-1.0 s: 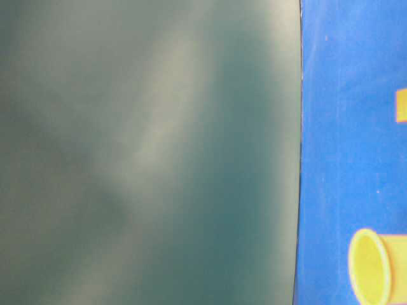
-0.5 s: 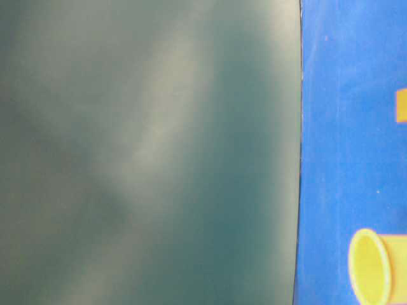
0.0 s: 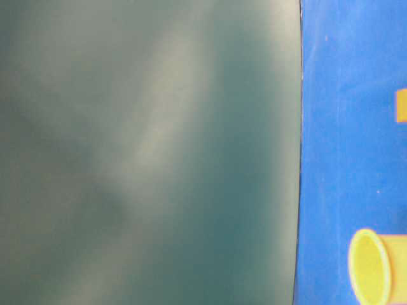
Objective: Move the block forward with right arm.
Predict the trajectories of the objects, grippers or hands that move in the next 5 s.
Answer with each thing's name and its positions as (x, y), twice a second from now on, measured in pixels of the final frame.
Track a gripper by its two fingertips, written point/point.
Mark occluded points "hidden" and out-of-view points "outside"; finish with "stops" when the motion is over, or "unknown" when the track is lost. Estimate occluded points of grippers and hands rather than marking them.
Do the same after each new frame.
orange wooden block: (406, 105) (406, 105) (406, 105) (406, 105) (406, 105) (406, 105) (399, 105) (381, 104) (334, 89) (242, 69) (179, 47)
black robot gripper: outside (207, 72)/(209, 65) (300, 98)/(303, 87) (358, 103)/(360, 91) (406, 107)/(406, 95) (406, 108)/(406, 98) (404, 107)/(404, 99) (396, 104)/(396, 97) (353, 89)/(353, 82) (256, 67)/(258, 59) (206, 62)/(209, 53)

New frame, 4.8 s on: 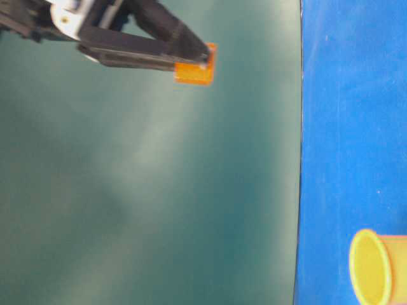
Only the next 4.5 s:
orange wooden block: (195, 64) (156, 25) hidden hidden hidden hidden hidden hidden hidden hidden

